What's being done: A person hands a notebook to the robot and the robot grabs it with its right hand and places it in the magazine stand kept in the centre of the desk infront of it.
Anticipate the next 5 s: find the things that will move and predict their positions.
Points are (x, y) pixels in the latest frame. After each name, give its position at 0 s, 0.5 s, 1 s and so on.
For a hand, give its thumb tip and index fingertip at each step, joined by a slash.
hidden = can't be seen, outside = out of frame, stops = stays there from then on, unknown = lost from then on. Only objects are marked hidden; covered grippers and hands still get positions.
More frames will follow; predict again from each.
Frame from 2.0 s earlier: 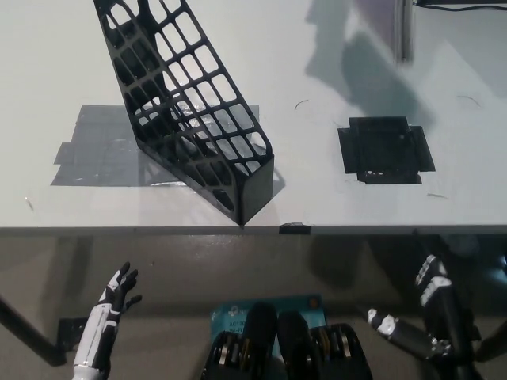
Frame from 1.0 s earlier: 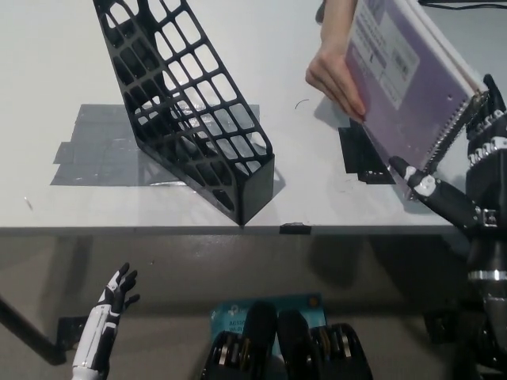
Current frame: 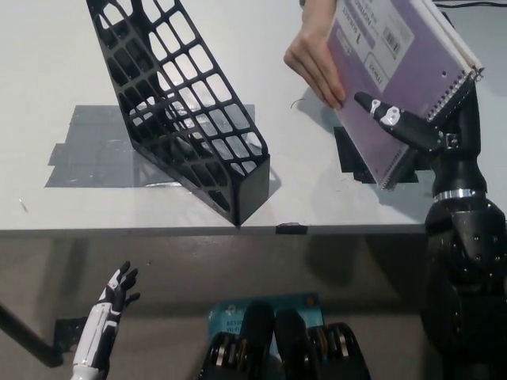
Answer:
purple spiral notebook: (396, 71) (391, 71) (358, 91) (375, 58) (388, 20) (343, 8) (301, 8) (281, 6) (272, 2) (263, 0) (246, 0)
left robot hand: (139, 295)/(137, 270) (140, 291)/(138, 265) (139, 285)/(136, 260) (136, 282)/(135, 258) (135, 280)/(135, 256) (135, 279)/(135, 255) (135, 278)/(135, 255) (135, 277)/(135, 254) (136, 276)/(136, 253) stops
right robot hand: (355, 96)/(442, 13) (355, 95)/(436, 28) (337, 104)/(412, 47) (367, 60)/(445, 11) (391, 10)/(464, 1) (353, 0)/(426, 0) (312, 0)/(385, 0) (292, 0)/(365, 0) (287, 0)/(360, 0) (280, 0)/(354, 0) (264, 0)/(337, 0)
human hand: (349, 57)/(344, 99) (342, 59)/(339, 103) (311, 75)/(311, 123) outside outside outside outside outside outside outside outside

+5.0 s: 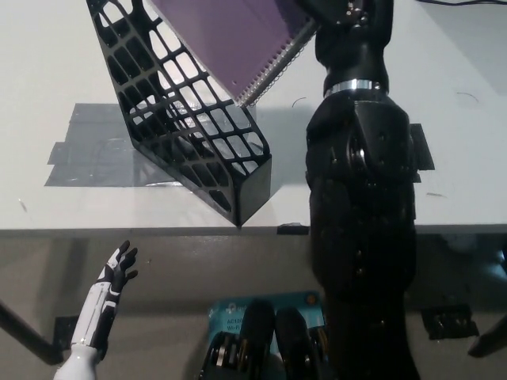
purple spiral notebook: (246, 0) (218, 3) (210, 11) (229, 5) (260, 0) (256, 1) (231, 6) (226, 17) (204, 42) (192, 63) (176, 91)
left robot hand: (137, 272)/(137, 249) (137, 271)/(137, 248) (136, 266)/(138, 245) (136, 268)/(138, 246) (137, 268)/(139, 246) (136, 267)/(139, 246) (136, 264)/(139, 243) (136, 261)/(139, 240) (136, 258)/(139, 237) (136, 257)/(140, 236) (135, 254)/(142, 236)
right robot hand: (264, 0)/(337, 0) (234, 0)/(307, 0) (223, 0)/(295, 0) (246, 0)/(317, 0) (287, 0)/(357, 0) (281, 0)/(351, 0) (243, 0)/(314, 0) (233, 0)/(302, 0) (197, 15)/(266, 0) (183, 39)/(252, 0) (169, 44)/(256, 0)

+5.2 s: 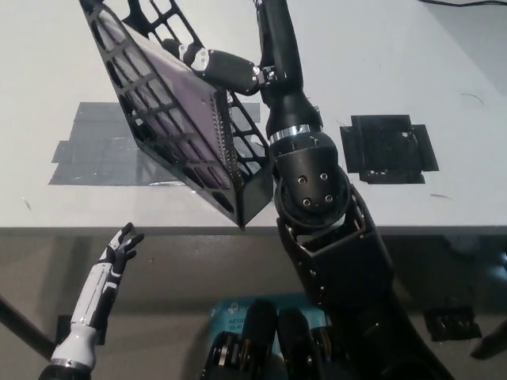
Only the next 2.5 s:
left robot hand: (135, 253)/(143, 236) (137, 245)/(151, 234) (141, 281)/(142, 259) (143, 321)/(147, 300) (143, 329)/(147, 307) (144, 335)/(147, 311)
right robot hand: (163, 44)/(260, 0) (285, 0)/(404, 0) (391, 157)/(501, 28) (364, 317)/(436, 239) (353, 370)/(405, 300) (351, 369)/(395, 297)

